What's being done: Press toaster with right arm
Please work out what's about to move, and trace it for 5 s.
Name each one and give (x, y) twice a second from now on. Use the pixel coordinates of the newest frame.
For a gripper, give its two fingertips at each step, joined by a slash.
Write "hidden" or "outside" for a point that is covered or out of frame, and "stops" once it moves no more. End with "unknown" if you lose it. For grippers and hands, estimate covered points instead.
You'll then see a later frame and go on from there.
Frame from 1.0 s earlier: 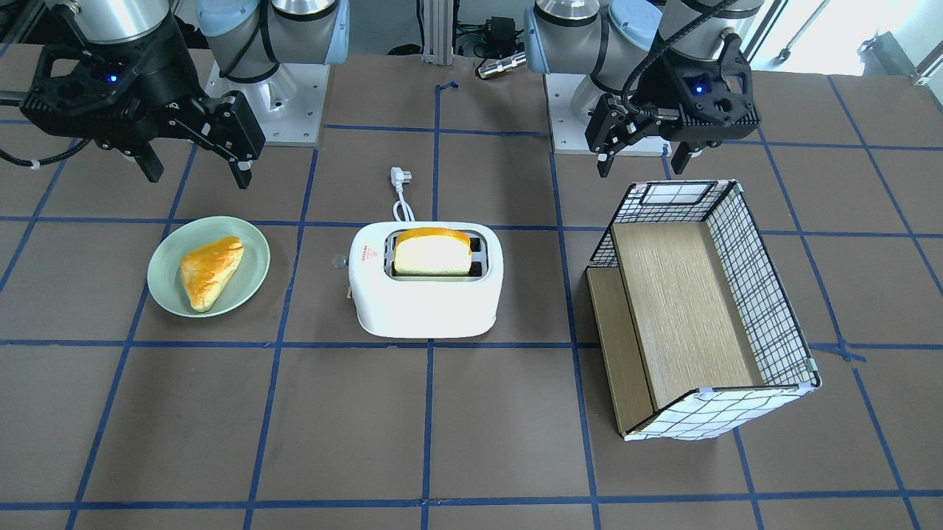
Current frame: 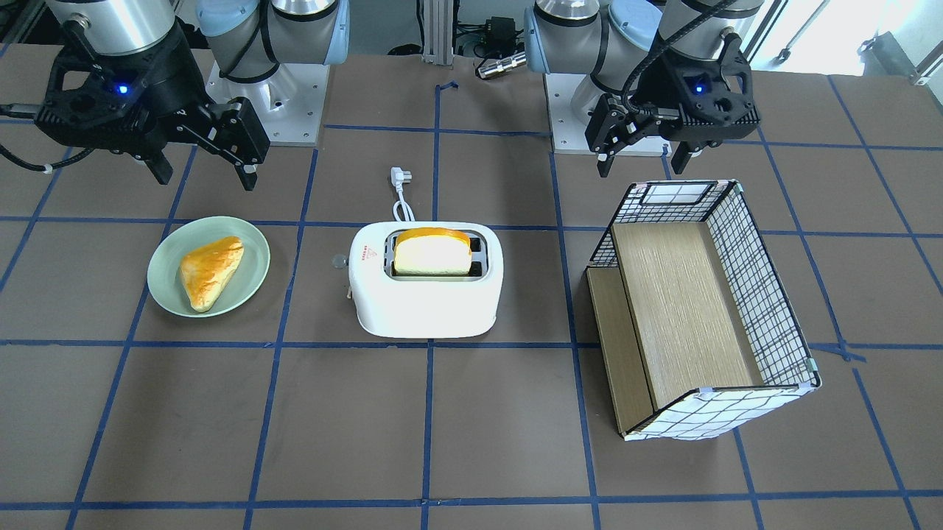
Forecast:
robot's right gripper: (252, 187)/(173, 180) (253, 172)/(197, 167) (246, 167)/(244, 167) (265, 179)/(265, 179) (297, 199)/(297, 199) (328, 221)/(328, 221) (342, 242)/(342, 242) (342, 253)/(342, 253) (342, 256)/(342, 256) (343, 264)/(343, 264) (342, 267)/(341, 267)

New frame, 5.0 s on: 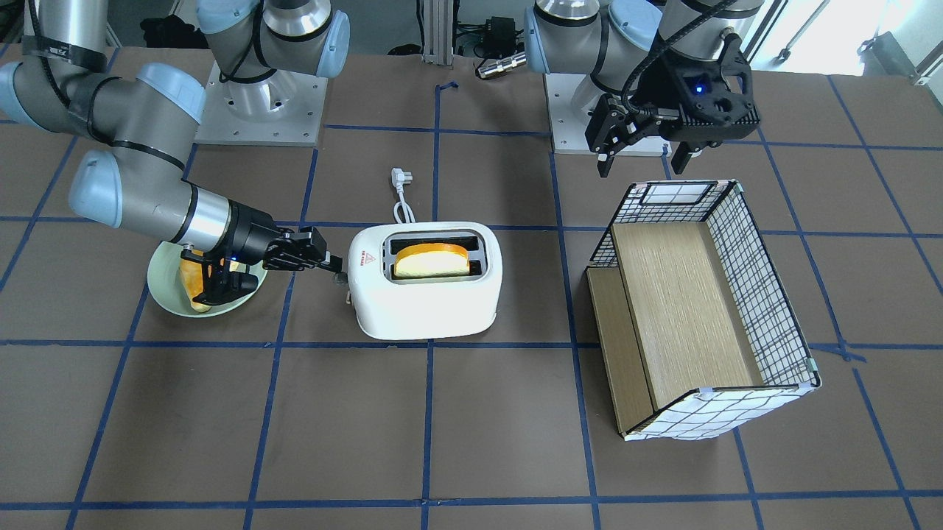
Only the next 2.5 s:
robot's right gripper: (341, 267)/(341, 267) (323, 257)/(323, 257) (270, 219)/(269, 219) (196, 163)/(184, 162) (243, 177)/(170, 171) (247, 189)/(163, 186)

